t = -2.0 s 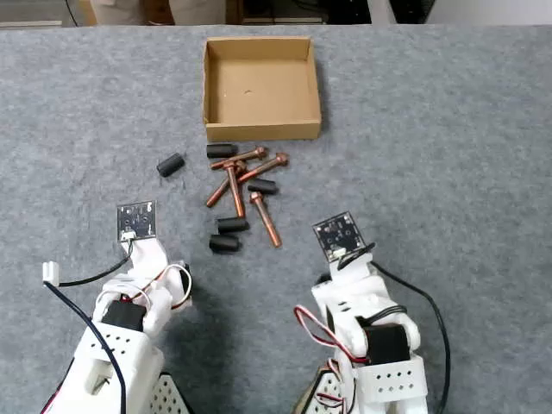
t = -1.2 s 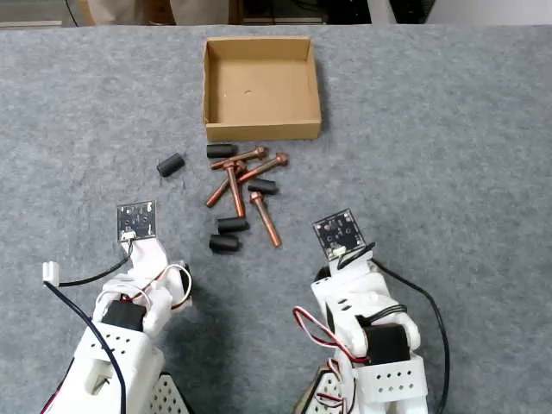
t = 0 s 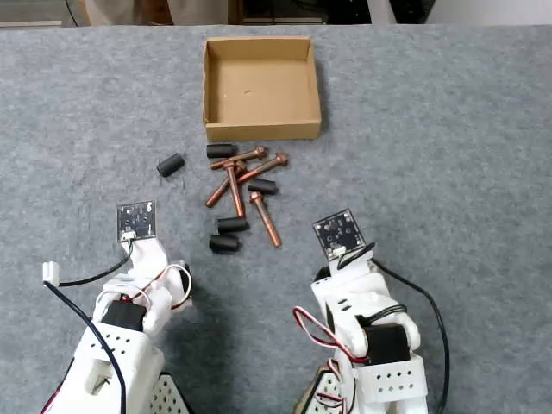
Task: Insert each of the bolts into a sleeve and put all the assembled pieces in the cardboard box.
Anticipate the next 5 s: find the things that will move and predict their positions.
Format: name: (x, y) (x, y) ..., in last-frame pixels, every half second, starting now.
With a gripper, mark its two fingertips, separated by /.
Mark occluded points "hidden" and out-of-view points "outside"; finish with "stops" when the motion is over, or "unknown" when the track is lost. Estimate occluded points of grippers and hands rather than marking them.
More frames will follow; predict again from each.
left gripper: (167, 285)/(174, 286) (167, 285)/(174, 286) (167, 285)/(174, 286) (167, 285)/(174, 286) (167, 285)/(174, 286) (132, 272)/(139, 272) (94, 259)/(101, 257) (57, 250)/(65, 246) (56, 248)/(64, 243) (56, 248)/(64, 243) (66, 242)/(75, 238)
right gripper: (325, 279)/(332, 276) (313, 273)/(320, 269) (311, 256)/(318, 252) (274, 263)/(279, 254) (239, 250)/(240, 229) (234, 246)/(235, 225) (229, 247)/(230, 224) (224, 262)/(224, 235) (224, 259)/(224, 235) (224, 255)/(224, 235) (236, 248)/(237, 232)

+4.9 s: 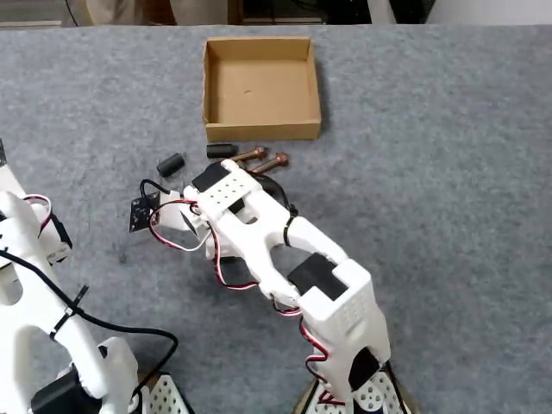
black sleeve: hidden hidden (232, 225) (232, 225) (232, 225) (232, 225) (233, 233) (234, 246) (235, 260) stops
copper bolt: hidden hidden (235, 189) (235, 189) (235, 189) (235, 189) (230, 195) (221, 206) (213, 216) (199, 219) (187, 221)
copper bolt: hidden hidden (226, 184) (226, 184) (226, 184) (226, 184) hidden hidden hidden hidden (214, 168)
left gripper: (56, 248)/(64, 243) (104, 219)/(121, 216) (152, 190)/(177, 188) (183, 179)/(213, 176) (205, 179)/(235, 175) (217, 180)/(244, 175) (216, 184)/(240, 183) (212, 189)/(234, 194) (207, 195)/(228, 205) (193, 199)/(213, 207) (181, 202)/(202, 209)
right gripper: (224, 252)/(224, 235) (282, 231)/(288, 217) (341, 210)/(352, 199) (363, 202)/(378, 193) stops

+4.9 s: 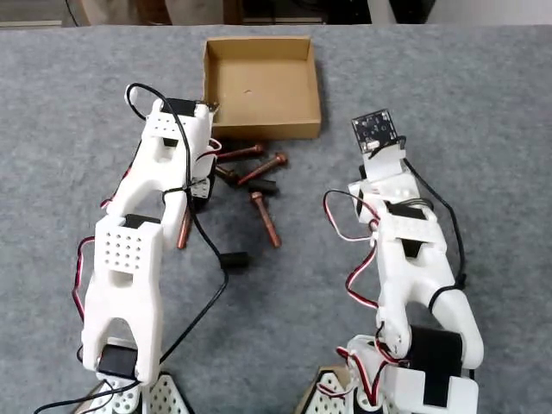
black sleeve: hidden hidden hidden hidden hidden hidden hidden hidden hidden (300, 200) (277, 195)
copper bolt: (187, 221) (189, 222) (191, 222) (192, 222) (193, 222) (194, 221) (194, 221) (194, 219) (186, 220) hidden (170, 159)
left gripper: (181, 202)/(202, 209) (180, 204)/(201, 209) (179, 207)/(202, 210) (179, 210)/(203, 211) (181, 209)/(203, 210) (183, 208)/(203, 208) (185, 207)/(202, 207) (186, 205)/(200, 204) (181, 203)/(194, 204) (169, 201)/(183, 203) (162, 178)/(179, 180)
right gripper: (361, 201)/(378, 196) (361, 201)/(378, 196) (361, 201)/(378, 196) (361, 201)/(378, 196) (361, 201)/(378, 196) (361, 201)/(378, 196) (361, 201)/(378, 196) (361, 200)/(378, 195) (351, 204)/(368, 198) (310, 208)/(329, 198) (267, 200)/(288, 190)

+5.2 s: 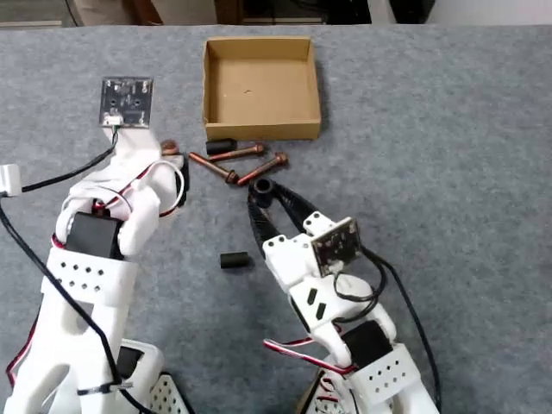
copper bolt: (170, 159) (210, 122) (237, 131) (260, 140) (262, 140) (266, 141) (262, 146) (260, 151) (259, 159) (260, 165) (262, 172)
left gripper: (160, 165)/(179, 167) (198, 122)/(219, 126) (225, 129)/(248, 135) (248, 136)/(271, 145) (250, 136)/(272, 145) (254, 138)/(276, 146) (251, 142)/(273, 150) (248, 148)/(271, 156) (248, 156)/(269, 164) (249, 162)/(272, 169) (250, 164)/(280, 174)

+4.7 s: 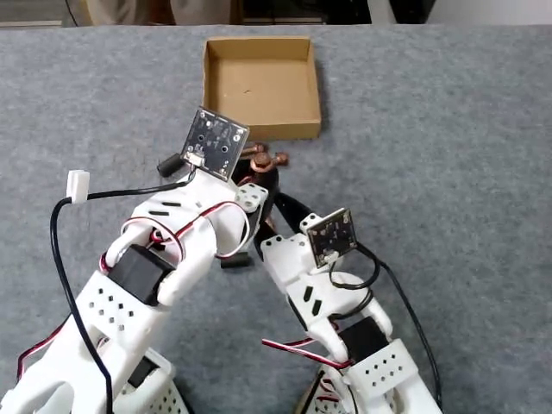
black sleeve: hidden hidden hidden (291, 185) (293, 173) (289, 139) (284, 98) (293, 75) (295, 77) (300, 82) (305, 87)
copper bolt: (261, 166) (262, 176) (264, 185) (292, 177) (294, 164) (289, 131) (284, 91) (293, 70) (295, 74) (300, 79) (305, 84)
left gripper: (250, 164)/(273, 171) (250, 164)/(285, 176) (250, 165)/(296, 181) (177, 150)/(227, 153) (137, 171)/(165, 170) (129, 194)/(139, 194) (116, 201)/(123, 201) (117, 202)/(124, 202) (118, 203)/(127, 202) (120, 211)/(141, 202) (122, 219)/(156, 202)
right gripper: (252, 202)/(273, 193) (252, 202)/(273, 193) (252, 202)/(273, 193) (268, 193)/(290, 184) (281, 174)/(304, 166) (277, 140)/(299, 133) (272, 99)/(293, 94) (283, 75)/(303, 71) (286, 73)/(305, 70) (294, 80)/(314, 78) (302, 88)/(323, 85)

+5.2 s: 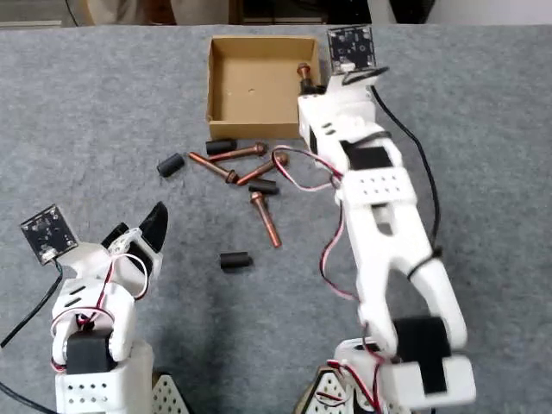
left gripper: (123, 223)/(161, 202) (123, 210)/(161, 180) (110, 208)/(148, 186) (89, 230)/(128, 210) (74, 264)/(112, 231) (74, 265)/(114, 233) (74, 265)/(114, 233) (86, 261)/(130, 236) (159, 234)/(208, 223) (229, 217)/(270, 198) (250, 216)/(277, 201)
right gripper: (305, 91)/(326, 88) (341, 170)/(367, 163) (288, 224)/(307, 208) (245, 273)/(254, 250) (236, 276)/(237, 249) (235, 273)/(235, 251) (235, 267)/(235, 250) (253, 230)/(257, 215) (354, 196)/(367, 184) (370, 200)/(386, 193) (367, 199)/(385, 193)

